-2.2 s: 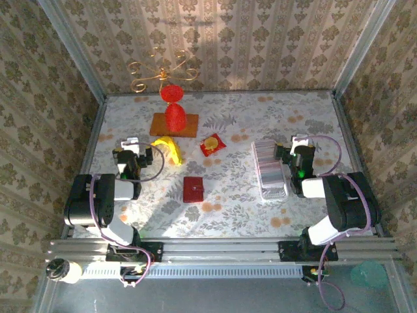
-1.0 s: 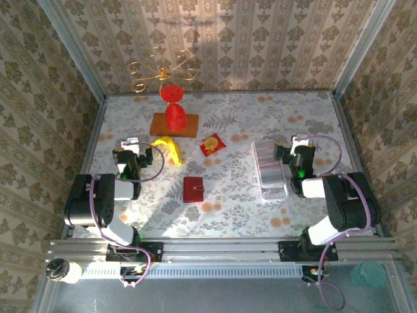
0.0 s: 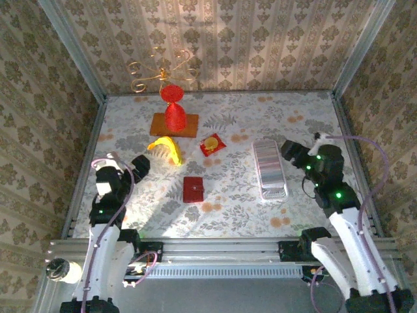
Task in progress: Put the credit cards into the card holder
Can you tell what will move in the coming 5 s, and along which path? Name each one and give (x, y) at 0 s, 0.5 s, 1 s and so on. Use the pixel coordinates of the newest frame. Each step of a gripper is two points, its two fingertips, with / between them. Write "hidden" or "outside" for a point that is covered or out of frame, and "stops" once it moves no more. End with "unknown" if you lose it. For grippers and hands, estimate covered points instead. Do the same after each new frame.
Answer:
red card holder: (193, 189) (193, 189) (193, 189) (193, 189) (195, 188) (198, 181) (199, 176) (198, 174) (197, 172) (199, 171) (202, 172)
robot's left gripper: (126, 169)/(143, 157) (171, 188)/(182, 182) (174, 190)/(184, 186) (178, 193)/(186, 189) (188, 190)/(193, 187) (194, 182)/(195, 181) (199, 171)/(199, 171) stops
robot's right gripper: (286, 142)/(302, 149) (210, 174)/(213, 174) (200, 180)/(200, 180) (200, 182)/(200, 182) (201, 182)/(201, 182) (211, 184)/(211, 184) (207, 172)/(214, 173) (205, 172)/(213, 174) (224, 180)/(232, 180) (212, 171)/(223, 172) (214, 176)/(216, 176)

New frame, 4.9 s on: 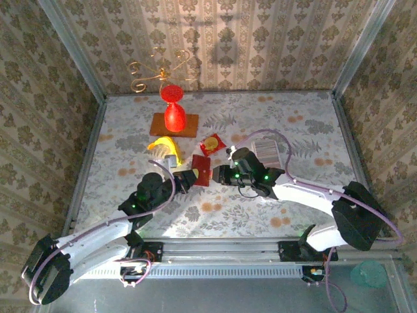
red card holder: (201, 170) (205, 180) (208, 191) (208, 190) (209, 190) (212, 191) (215, 194) (216, 197) (217, 198) stops
robot's left gripper: (196, 170)/(197, 170) (201, 180)/(203, 179) (193, 187)/(204, 183) (193, 185)/(206, 181) (198, 184)/(205, 182) (198, 184)/(199, 184) (196, 192)/(196, 192) (197, 192)/(197, 192) (198, 194)/(198, 194) (198, 194)/(198, 194) (200, 197)/(200, 197)
robot's right gripper: (213, 175)/(218, 175) (217, 183)/(217, 183) (222, 190)/(222, 190) (220, 189)/(220, 189) (222, 191)/(222, 191) (232, 191)/(232, 191) (238, 194)/(240, 194) (235, 187)/(243, 187) (223, 198)/(231, 197) (221, 202)/(229, 200) (212, 200)/(222, 200)

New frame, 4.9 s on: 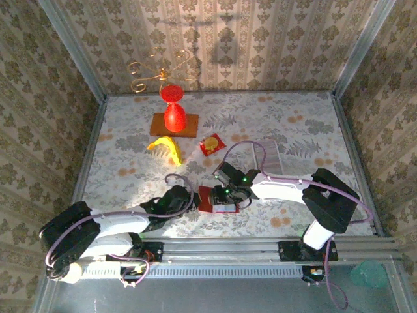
robot's left gripper: (199, 196)/(199, 196) (200, 199)/(200, 199) (201, 200)/(201, 200) (201, 199)/(201, 199) (190, 198)/(195, 196) (184, 193)/(192, 192) (192, 195)/(199, 195) (196, 195)/(201, 195) (197, 194)/(202, 195) (199, 195)/(203, 195) (201, 195)/(204, 196)
robot's right gripper: (213, 201)/(224, 200) (205, 198)/(215, 198) (199, 195)/(208, 197) (202, 182)/(213, 184) (228, 172)/(243, 166) (250, 186)/(255, 162) (271, 191)/(268, 168) (269, 188)/(265, 166) (270, 188)/(266, 170) (271, 185)/(269, 174) (272, 183)/(270, 176)

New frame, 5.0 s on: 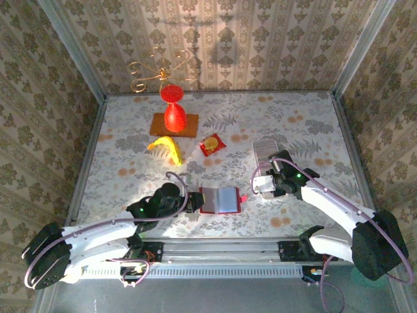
white credit card: hidden hidden hidden hidden (243, 185) (227, 197) (223, 201) stops
robot's left gripper: (201, 195)/(204, 196) (201, 196)/(204, 196) (199, 197)/(204, 197) (188, 192)/(198, 191) (198, 191)/(198, 191) (206, 195)/(206, 195) (204, 201)/(204, 201) (201, 204)/(202, 204) stops
robot's right gripper: (272, 183)/(270, 176) (272, 181)/(271, 177) (272, 184)/(272, 184) (265, 182)/(265, 182) (244, 182)/(244, 182) (226, 195)/(226, 195) stops

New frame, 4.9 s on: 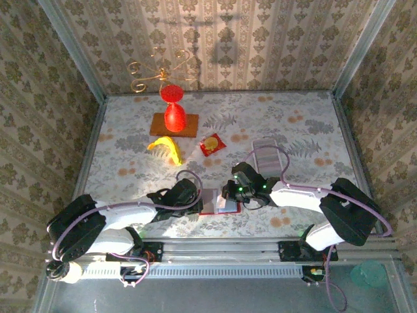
robot's right gripper: (224, 194)/(224, 194) (222, 194)/(222, 194) (221, 196)/(221, 196) (220, 198)/(222, 199) (218, 198)/(226, 201) (223, 201)/(225, 201) (221, 200)/(222, 200) (221, 200)/(221, 200) (222, 201)/(222, 201) (221, 201)/(221, 201) (221, 203)/(227, 204)

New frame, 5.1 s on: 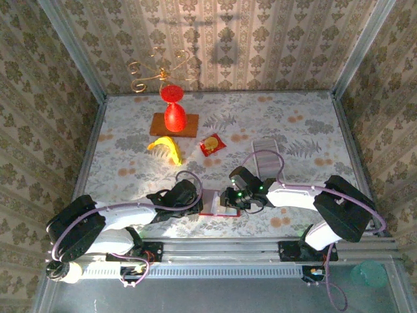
white credit card: (220, 203) (215, 203) stops
robot's right gripper: (222, 203)/(227, 204) (220, 204)/(222, 204) (216, 204)/(219, 204) (216, 204)/(219, 204) (216, 204)/(218, 204) (217, 204)/(218, 204) (219, 202)/(224, 202) (224, 204)/(233, 204) (231, 200)/(241, 201) (229, 204)/(238, 205) (227, 205)/(236, 206)

